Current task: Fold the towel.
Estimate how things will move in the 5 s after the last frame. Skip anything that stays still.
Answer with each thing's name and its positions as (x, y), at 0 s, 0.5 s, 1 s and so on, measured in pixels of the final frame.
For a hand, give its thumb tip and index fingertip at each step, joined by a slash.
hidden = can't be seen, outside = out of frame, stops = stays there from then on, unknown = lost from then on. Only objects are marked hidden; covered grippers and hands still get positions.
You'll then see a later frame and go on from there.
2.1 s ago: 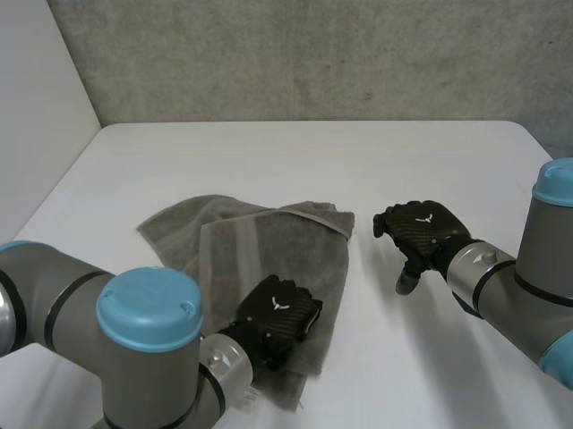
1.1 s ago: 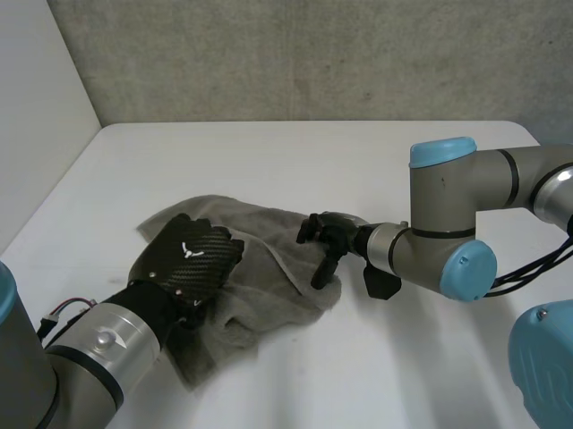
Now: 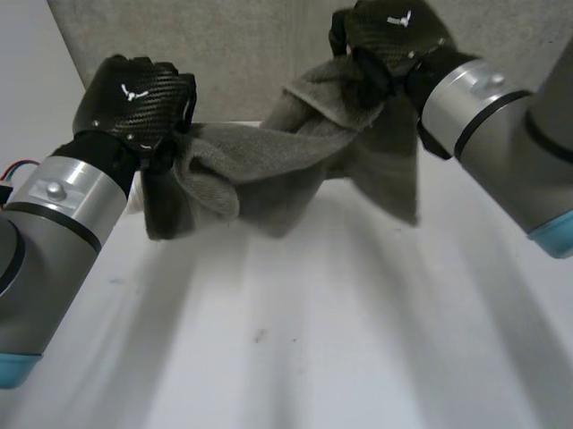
gray towel: (288, 154) (291, 258) (288, 152) (272, 254) (268, 293) (264, 302) (264, 300) (300, 201) (281, 149) (281, 199) (288, 229)
left robot hand: (172, 161)/(186, 125) (213, 289)/(232, 250) (214, 151)/(227, 123) (230, 299)/(246, 260) (246, 294)/(281, 221) (255, 282)/(292, 227) (261, 273)/(281, 246) (193, 132)/(218, 88) (167, 71)/(175, 44) (140, 188)/(146, 166) (123, 197)/(131, 176)
right robot hand: (360, 94)/(338, 54) (346, 206)/(318, 173) (337, 88)/(311, 55) (333, 237)/(304, 204) (354, 310)/(314, 278) (365, 322)/(323, 286) (365, 305)/(329, 270) (428, 136)/(402, 103) (388, 69)/(368, 32) (357, 194)/(332, 169) (391, 254)/(359, 201)

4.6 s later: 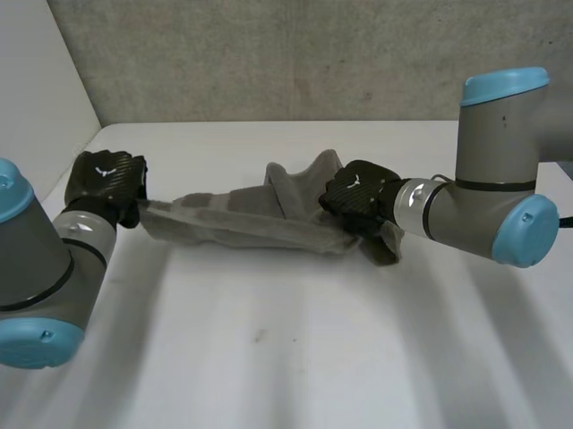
gray towel: (282, 214) (288, 229) (286, 228) (280, 225) (276, 223) (273, 222) (300, 150) (303, 108) (296, 162) (296, 214) (300, 217)
left robot hand: (134, 220)/(141, 198) (124, 197)/(132, 176) (126, 200)/(134, 178) (128, 204)/(136, 182) (132, 207)/(140, 186) (134, 206)/(142, 183) (31, 109)/(41, 67) (61, 32)/(71, 19) (109, 140)/(117, 127) (129, 228)/(138, 208) (128, 227)/(137, 208)
right robot hand: (351, 229)/(325, 207) (396, 263)/(366, 214) (408, 285)/(382, 244) (395, 268)/(371, 227) (381, 248)/(364, 214) (378, 202)/(364, 177) (509, 61)/(485, 29) (491, 20)/(474, 8) (442, 146)/(419, 133) (420, 259)/(394, 229) (436, 272)/(411, 232)

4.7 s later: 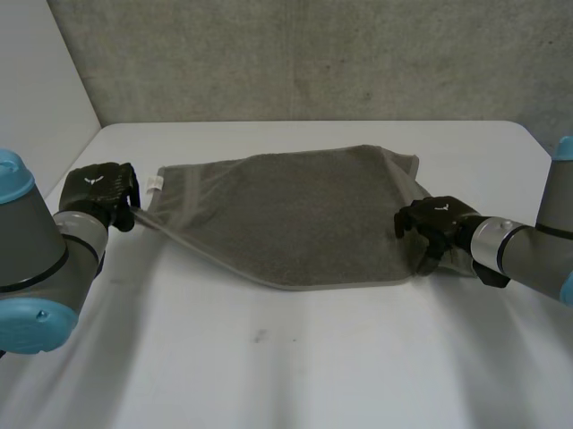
gray towel: (300, 217) (300, 217) (303, 227) (306, 238) (309, 243) (311, 230) (319, 229) (315, 234) (314, 235) (310, 236) (309, 236)
left robot hand: (127, 225)/(136, 206) (129, 229)/(138, 209) (128, 232)/(139, 209) (128, 235)/(140, 210) (133, 230)/(145, 204) (151, 204)/(160, 171) (138, 206)/(149, 144) (133, 222)/(145, 156) (133, 233)/(145, 166) (132, 243)/(143, 175) (141, 248)/(154, 180)
right robot hand: (424, 271)/(399, 234) (444, 273)/(418, 231) (452, 252)/(425, 216) (461, 231)/(432, 202) (457, 209)/(429, 185) (424, 178)/(401, 150) (449, 153)/(422, 99) (458, 177)/(435, 117) (467, 180)/(442, 113) (479, 231)/(453, 170) (475, 252)/(445, 204)

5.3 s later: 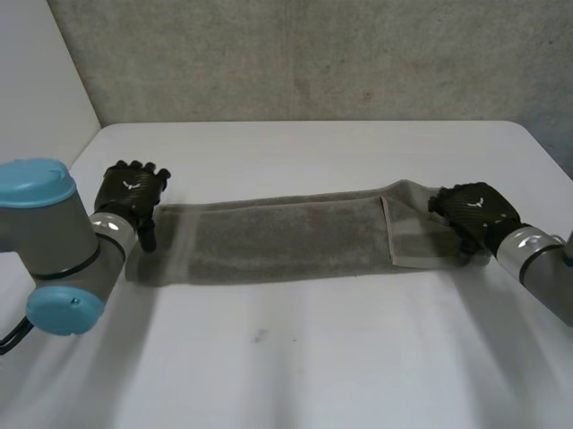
gray towel: (309, 236) (321, 237) (333, 237) (345, 238) (302, 243) (260, 248) (260, 248) (259, 247) (262, 250) (279, 256) (278, 249)
left robot hand: (149, 248)/(165, 181) (150, 251)/(166, 184) (151, 254)/(167, 186) (151, 256)/(167, 189) (143, 248)/(156, 178) (135, 240)/(145, 166) (210, 239)/(226, 167) (202, 244)/(207, 189) (193, 245)/(199, 190) (209, 267)/(223, 216) (197, 210)/(206, 176)
right robot hand: (466, 249)/(432, 208) (492, 239)/(466, 202) (517, 228)/(499, 196) (543, 217)/(532, 189) (384, 240)/(359, 193) (226, 264)/(187, 197) (345, 258)/(313, 201) (345, 285)/(317, 249) (353, 287)/(326, 251) (373, 292)/(345, 254) (373, 292)/(346, 255)

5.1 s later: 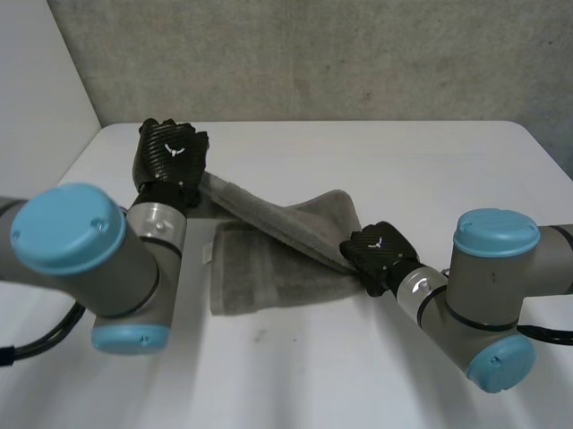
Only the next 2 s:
gray towel: (278, 248) (284, 255) (300, 262) (284, 278) (281, 282)
left robot hand: (194, 198)/(202, 168) (195, 292)/(212, 239) (154, 264)/(172, 186) (151, 235)/(158, 145) (228, 255)/(233, 172)
right robot hand: (373, 292)/(346, 255) (378, 295)/(349, 258) (382, 234)/(357, 201) (284, 307)/(256, 275) (335, 272)/(301, 208)

